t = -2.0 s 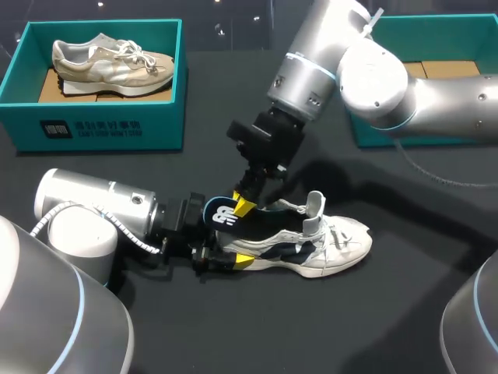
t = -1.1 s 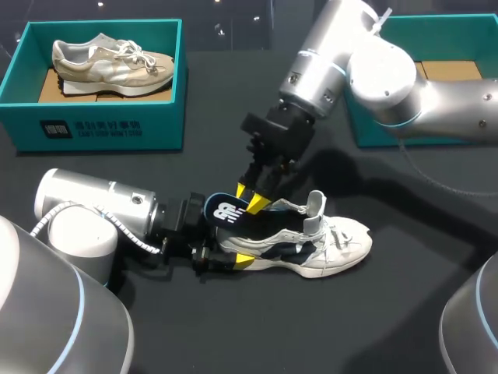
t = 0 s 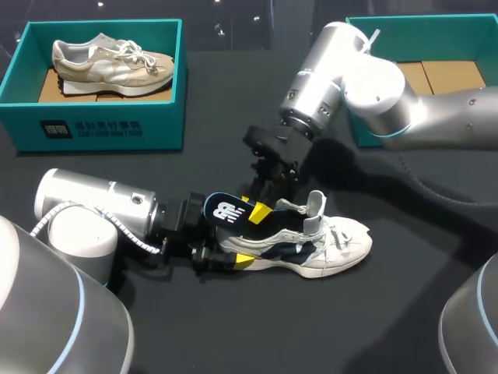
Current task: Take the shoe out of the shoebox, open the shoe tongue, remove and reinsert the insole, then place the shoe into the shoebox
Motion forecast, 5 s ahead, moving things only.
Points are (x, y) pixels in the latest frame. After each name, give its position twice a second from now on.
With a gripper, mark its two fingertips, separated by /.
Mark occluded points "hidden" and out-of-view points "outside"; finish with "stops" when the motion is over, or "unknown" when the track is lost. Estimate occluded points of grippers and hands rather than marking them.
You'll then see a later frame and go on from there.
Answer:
black and blue insole: (265, 226) (265, 226) (255, 217) (248, 201) (235, 156) (246, 147) (262, 149) (276, 159) (295, 177) (309, 191) (315, 197)
robot's right gripper: (252, 224)/(244, 220) (246, 224)/(245, 224) (237, 218)/(235, 217) (229, 200)/(228, 199) (209, 151)/(208, 150) (212, 137)/(212, 136) (239, 133)/(238, 131) (253, 139)/(252, 138) (279, 157)/(278, 155) (296, 169)/(296, 168) (302, 174)/(302, 172)

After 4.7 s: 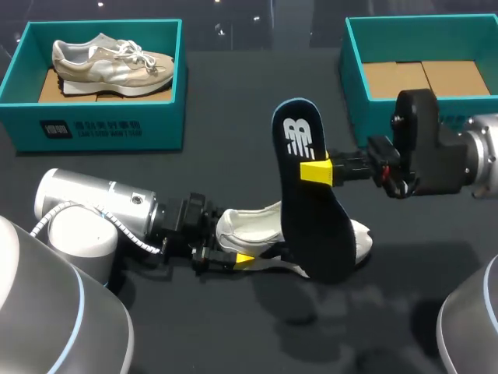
robot's left gripper: (256, 229)/(253, 260) (252, 226)/(250, 262) (239, 221)/(238, 258) (234, 216)/(230, 254) (229, 216)/(225, 256) (231, 211)/(224, 250) (234, 207)/(230, 246) (238, 205)/(233, 242) (253, 190)/(248, 229) (269, 194)/(267, 225) (275, 212)/(274, 228)

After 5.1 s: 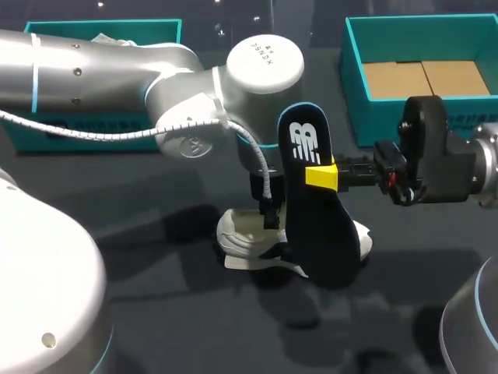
white sneaker: (294, 242) (294, 242) (289, 242) (273, 241) (260, 243) (252, 250) (253, 258) (259, 264) stops
robot's left gripper: (274, 213)/(273, 229) (275, 225)/(274, 226) (272, 217)/(271, 219) (260, 211)/(259, 212) (253, 209)/(252, 210) (254, 220)/(252, 220) (264, 229)/(261, 230) (274, 238)/(272, 238) (290, 241)/(278, 241) (322, 202)/(278, 210) (304, 189)/(260, 203)

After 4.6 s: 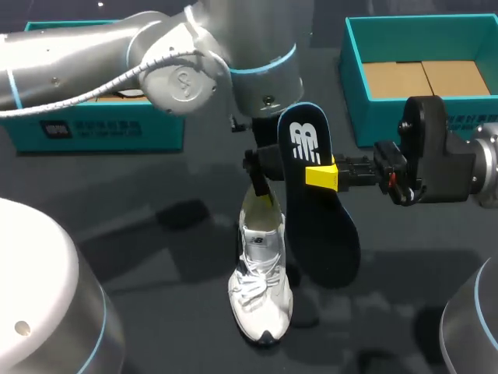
black and blue insole: (317, 198) (317, 198) (317, 198) (317, 198) (317, 198) (336, 181) (359, 161) (371, 140) (365, 133) (345, 126) (335, 120)
robot's left gripper: (320, 194)/(274, 204) (310, 183)/(266, 201) (320, 149)/(283, 177) (315, 133)/(287, 165) (306, 123)/(290, 157) (291, 107)/(281, 141) (281, 99)/(271, 135) (281, 99)/(271, 135) (283, 102)/(272, 138) (293, 103)/(281, 139) (298, 101)/(286, 139)
robot's right gripper: (304, 175)/(304, 174) (304, 175)/(304, 174) (304, 175)/(304, 174) (304, 175)/(304, 174) (304, 175)/(304, 174) (338, 151)/(338, 150) (361, 124)/(360, 124) (365, 99)/(364, 100) (356, 95)/(356, 96) (336, 86)/(335, 87) (325, 87)/(325, 89)

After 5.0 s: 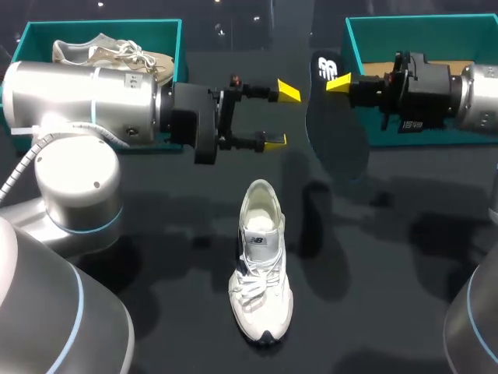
black and blue insole: (335, 120) (324, 118) (313, 117) (312, 117) (314, 116) (286, 122) (270, 120) (263, 112) (259, 101) (247, 93) (241, 95)
robot's left gripper: (298, 101)/(286, 139) (307, 102)/(299, 128) (309, 109)/(305, 124) (310, 110)/(307, 120) (311, 115)/(311, 117) (285, 116)/(285, 119) (264, 119)/(264, 122) (263, 120)/(262, 123) (261, 114)/(260, 117) (242, 104)/(242, 106) (239, 97)/(239, 97)
robot's right gripper: (325, 87)/(325, 89) (307, 84)/(307, 86) (301, 85)/(301, 86) (300, 86)/(300, 88) (301, 87)/(301, 92) (319, 80)/(315, 115) (330, 80)/(325, 120) stops

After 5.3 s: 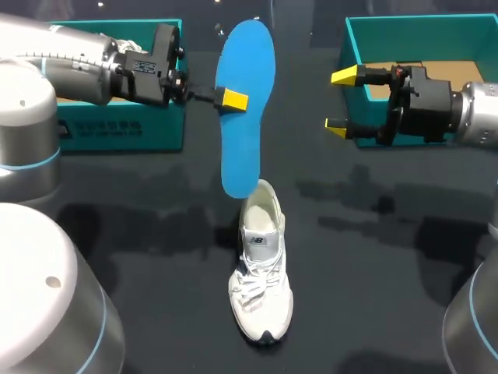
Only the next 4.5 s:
black and blue insole: (244, 104) (254, 123) (267, 134) (277, 140) (281, 141) stops
robot's left gripper: (246, 104)/(246, 103) (256, 113)/(257, 112) (267, 124)/(268, 122) (279, 124)/(279, 122) stops
robot's right gripper: (330, 80)/(325, 120) (330, 80)/(325, 120) (330, 80)/(325, 120) (331, 77)/(335, 116) (323, 48)/(343, 92) (298, 27)/(335, 64) (272, 32)/(323, 56) (256, 41)/(312, 51) (246, 52)/(303, 52) (240, 49)/(298, 48)

